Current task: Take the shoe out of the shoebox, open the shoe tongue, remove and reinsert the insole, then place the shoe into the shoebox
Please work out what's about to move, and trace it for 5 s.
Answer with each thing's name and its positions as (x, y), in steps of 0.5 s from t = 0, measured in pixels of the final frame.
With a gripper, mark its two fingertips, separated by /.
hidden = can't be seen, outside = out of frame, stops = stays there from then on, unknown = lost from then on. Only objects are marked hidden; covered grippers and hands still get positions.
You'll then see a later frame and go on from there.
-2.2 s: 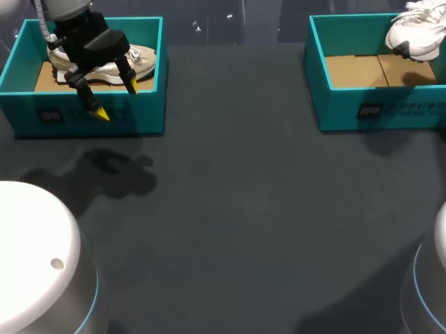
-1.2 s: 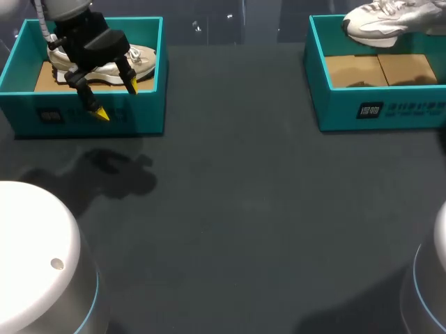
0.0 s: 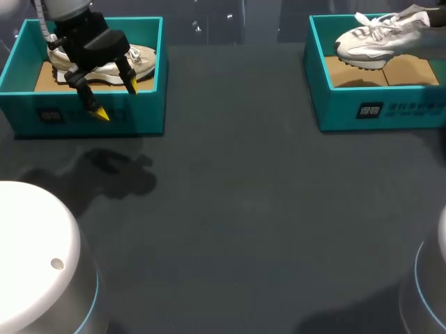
white sneaker: (395, 40) (397, 48) (395, 62) (392, 71) (390, 77) (389, 82) stops
robot's right gripper: outside outside outside outside (445, 77)/outside (439, 84)/outside (436, 91)/(444, 89) (434, 94)/(442, 93) (429, 93)/(445, 91) (423, 82)/outside (432, 63)/outside

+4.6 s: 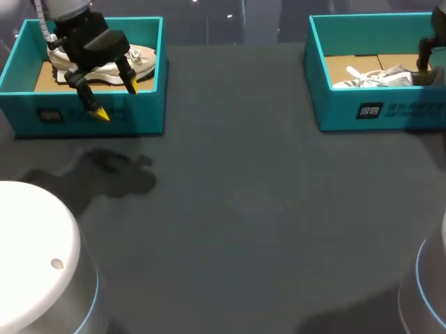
robot's left gripper: (131, 96)/(107, 120) (131, 96)/(107, 120) (131, 96)/(107, 120) (127, 90)/(101, 114) (72, 51)/(33, 65) (49, 32)/(9, 42) (35, 35)/outside (39, 33)/(2, 31) (52, 36)/(17, 35) (60, 40)/(28, 40) (65, 49)/(33, 49)
robot's right gripper: (424, 78)/outside (433, 59)/outside (442, 36)/outside (445, 34)/outside stops

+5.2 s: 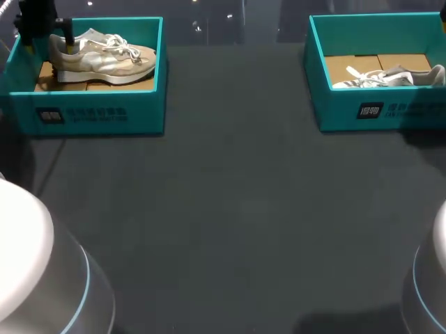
beige sneaker: (101, 58) (101, 58) (101, 58) (99, 57) (93, 41) (84, 21) (85, 10) (88, 1) (124, 17) (164, 55) (186, 91)
robot's left gripper: (67, 53)/(35, 53) (66, 59)/(38, 59) (59, 63)/(46, 63) (51, 63)/(45, 62) (44, 48)/(37, 48) (32, 28)/(25, 28) (18, 4)/(11, 4) outside (56, 23)/(46, 23) (89, 64)/(79, 64) (98, 77)/(88, 77)

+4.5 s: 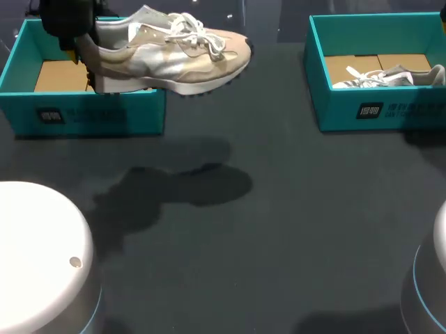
beige sneaker: (164, 55) (186, 91) (209, 126) (231, 162) (241, 182) (250, 202) (253, 213) stops
robot's left gripper: (89, 64)/(79, 64) (98, 77)/(88, 77) (129, 134)/(119, 133) (157, 164)/(148, 164) (174, 187)/(166, 187) (184, 200)/(176, 200) (187, 210)/(180, 210) (189, 213)/(181, 213) (210, 196)/(172, 203) (181, 179)/(142, 201) (169, 175)/(135, 205)

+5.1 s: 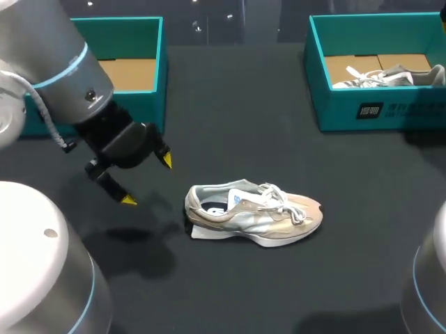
robot's left gripper: (166, 171)/(135, 203) (156, 167)/(139, 205) (144, 177)/(132, 213) (136, 183)/(126, 218) (133, 189)/(124, 221) (135, 190)/(126, 220) (147, 191)/(140, 222) (167, 194)/(160, 224) (186, 198)/(178, 228) (194, 200)/(187, 230) (201, 200)/(198, 230)

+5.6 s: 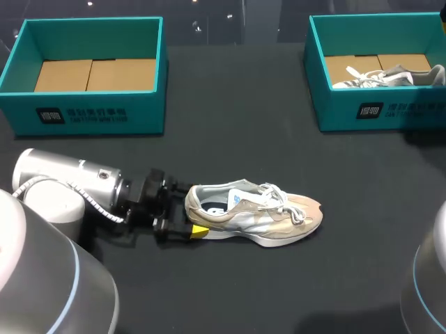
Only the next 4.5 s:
robot's left gripper: (211, 201)/(208, 231) (219, 201)/(215, 232) (221, 201)/(217, 230) stops
robot's right gripper: outside outside outside outside outside (417, 45)/outside (359, 84)/(405, 84) (326, 106)/(373, 107) (289, 123)/(336, 125) (231, 158)/(277, 159)

